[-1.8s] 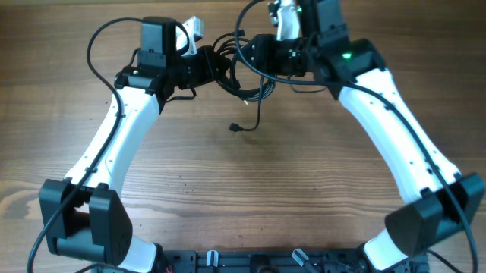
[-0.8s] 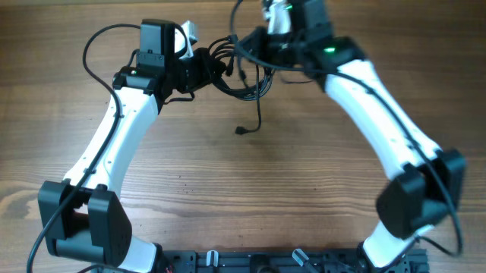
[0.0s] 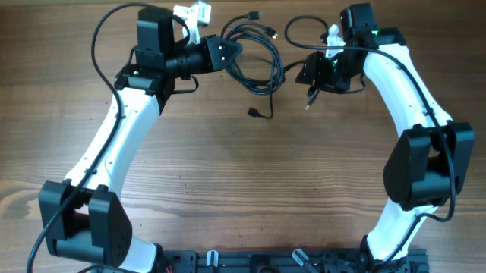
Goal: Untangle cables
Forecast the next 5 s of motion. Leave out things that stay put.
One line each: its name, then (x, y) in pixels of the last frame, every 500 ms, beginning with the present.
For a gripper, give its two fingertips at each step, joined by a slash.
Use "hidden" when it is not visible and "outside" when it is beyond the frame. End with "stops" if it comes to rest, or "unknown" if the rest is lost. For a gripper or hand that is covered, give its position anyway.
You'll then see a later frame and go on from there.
long black cable: (257, 69) (260, 67) (256, 64) (240, 77) (231, 77) (230, 75) (232, 75) (236, 84) (232, 111) (235, 92) (232, 90)
coiled black USB cable: (254, 55) (257, 53) (251, 52) (236, 63) (225, 64) (224, 63) (226, 69) (231, 83) (229, 98) (230, 81) (228, 79)
short black cable: (268, 67) (278, 55) (272, 58) (247, 62) (232, 64) (230, 64) (235, 66) (244, 78) (240, 104) (237, 87) (234, 84)
robot's left gripper: (239, 47)/(240, 47) (241, 44)/(242, 44) (236, 43)/(237, 43) (216, 58)/(217, 57) (200, 66)/(201, 65) (200, 68)/(200, 67) (200, 73)/(201, 73) (209, 80)/(210, 79) (212, 93)/(213, 93) (208, 81)/(209, 81) (207, 80)/(208, 80)
robot's right gripper: (298, 80)/(315, 86) (324, 29)/(351, 34) (379, 21)/(407, 34) (306, 44)/(331, 42) (247, 76)/(273, 67) (251, 89)/(262, 83) (268, 51)/(268, 51) (280, 6)/(280, 6) (290, 2)/(301, 1) (254, 56)/(273, 51) (241, 77)/(258, 73)

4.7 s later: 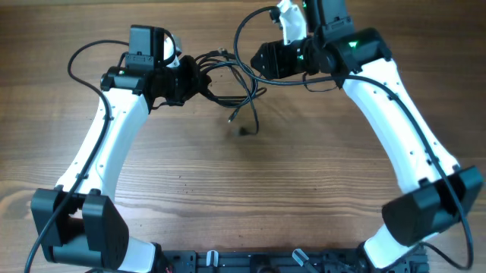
long black cable: (233, 89) (232, 90) (235, 94) (238, 97) (236, 101) (240, 97) (241, 98) (246, 98) (253, 94) (252, 93) (246, 91)
coiled black USB cable: (229, 79) (228, 80) (232, 83) (236, 87) (235, 92) (238, 88) (241, 92) (246, 93) (252, 90) (252, 88) (250, 84)
short black cable: (235, 84) (233, 84) (238, 86) (242, 89) (240, 92) (243, 88) (243, 91) (246, 91) (251, 89) (253, 88) (254, 82)
robot's left gripper: (207, 81)/(208, 80) (207, 80)/(208, 80) (207, 78)/(208, 77) (184, 95)/(210, 75) (198, 92)/(217, 80) (202, 87)/(220, 79) (218, 85)/(230, 81) (228, 88)/(238, 84) (243, 85)/(250, 82) (248, 85)/(250, 84) (226, 100)/(226, 100)
robot's right gripper: (252, 64)/(270, 59) (244, 82)/(258, 79) (242, 70)/(254, 68) (251, 81)/(251, 81) (243, 84)/(244, 83) (243, 80)/(244, 80) (237, 87)/(238, 87) (236, 77)/(237, 77) (239, 74)/(239, 73) (236, 70)/(236, 70) (278, 67)/(279, 68)

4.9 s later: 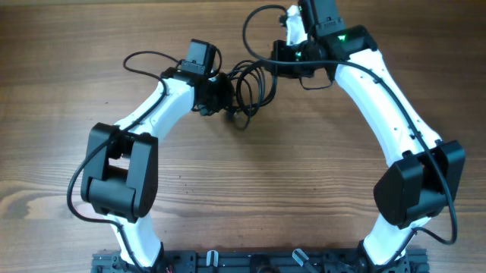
long black cable: (248, 93) (238, 84) (228, 86) (217, 91) (215, 94) (212, 95) (210, 97) (230, 84) (276, 78) (321, 91) (280, 94)
coiled black USB cable: (250, 86) (252, 76) (239, 78) (223, 83) (219, 86) (216, 85) (214, 84) (234, 78) (278, 76) (315, 88) (272, 97)
short black cable: (253, 84) (258, 75) (243, 76) (225, 80) (220, 83) (218, 83) (215, 82) (238, 72) (285, 67) (327, 81) (282, 85)
robot's left gripper: (231, 100)/(231, 100) (213, 71)/(213, 71) (197, 61)/(197, 61) (197, 61)/(197, 61) (197, 64)/(198, 64) (198, 65)/(198, 64) (197, 68)/(198, 68) (184, 86)/(184, 86) (179, 87)/(180, 87) (178, 81)/(203, 76) (243, 71)/(263, 75)
robot's right gripper: (269, 66)/(270, 66) (295, 71)/(296, 71) (270, 56)/(288, 54) (229, 58)/(248, 60) (219, 52)/(244, 67) (207, 58)/(227, 75) (213, 65)/(213, 65) (263, 31)/(263, 32) (322, 41)/(323, 41) (318, 43)/(318, 43) (289, 40)/(290, 40)

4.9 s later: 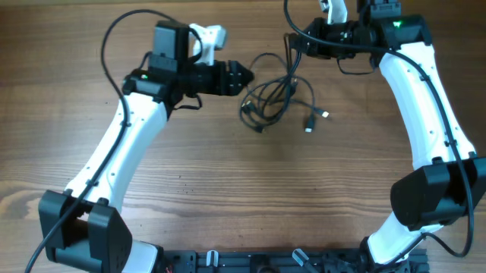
long black cable: (281, 94) (275, 95) (262, 94) (255, 99) (239, 92) (218, 73) (210, 74) (200, 93) (196, 102) (194, 108) (193, 110)
coiled black USB cable: (273, 97) (267, 99) (255, 99) (249, 103) (236, 99) (220, 87) (210, 78) (220, 76) (219, 78) stops
short black cable: (283, 85) (278, 85) (267, 85) (256, 86) (242, 77) (226, 60) (228, 64) (221, 64) (215, 65) (210, 67) (211, 67)
robot's left gripper: (234, 73)/(255, 76) (266, 69)/(284, 78) (276, 68)/(286, 72) (263, 24)/(263, 24) (242, 8)/(242, 7) outside (237, 18)/(237, 18) (181, 60)/(182, 60) (156, 95)/(156, 95) stops
robot's right gripper: (291, 42)/(291, 42) (284, 37)/(284, 37) (270, 37)/(271, 37) (280, 20)/(307, 34) (284, 45)/(314, 53) (258, 61)/(283, 62) (242, 56)/(260, 49) (242, 62)/(259, 63) (233, 67)/(252, 67) (213, 75)/(229, 71) (212, 70)/(215, 68)

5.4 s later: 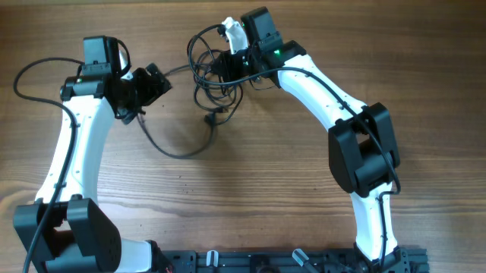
long black cable: (190, 114) (197, 108) (204, 102) (207, 100) (207, 101) (214, 127) (226, 170) stops
coiled black USB cable: (216, 81) (228, 84) (239, 87) (242, 86) (238, 81) (233, 85) (226, 95) (228, 92) (230, 89) (236, 93) (243, 98)
short black cable: (213, 68) (227, 69) (240, 70) (249, 68) (255, 64) (256, 52) (254, 34) (235, 37) (216, 40) (229, 44) (241, 47)
robot's left gripper: (141, 106)/(169, 83) (141, 104)/(169, 81) (172, 75)/(195, 64) (204, 45)/(229, 43) (216, 24)/(216, 24) (201, 8)/(201, 8) (190, 19)/(190, 19) (193, 16)/(193, 16) (195, 17)/(195, 17) (196, 28)/(194, 21) (171, 86)/(184, 50)
robot's right gripper: (213, 68)/(213, 68) outside (229, 23)/(229, 23) (226, 33)/(226, 33) (241, 38)/(241, 38) (269, 32)/(269, 32) (261, 36)/(262, 36) (232, 57)/(241, 49) (215, 48)/(225, 36) (223, 33)/(224, 32) (260, 44)/(261, 44)

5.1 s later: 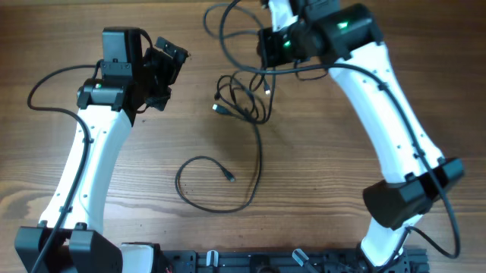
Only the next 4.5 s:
short black cable: (244, 48) (263, 49) (405, 39) (456, 60) (455, 77) (452, 85) (454, 92) (456, 98) stops
robot's left gripper: (169, 87)/(185, 52) (165, 84)/(187, 55) (163, 83)/(189, 58) (163, 83)/(189, 59) (163, 84)/(189, 59) (163, 84)/(189, 59) (162, 84)/(189, 59) (173, 86)/(198, 71) (226, 118)/(246, 111) (251, 139)/(269, 137)
robot's right gripper: (258, 53)/(259, 52) (279, 43)/(280, 43) (434, 0)/(435, 0) outside (467, 55)/(483, 73) (459, 46)/(484, 72) outside (381, 5)/(410, 13) (366, 11)/(397, 19) (366, 15)/(396, 23)

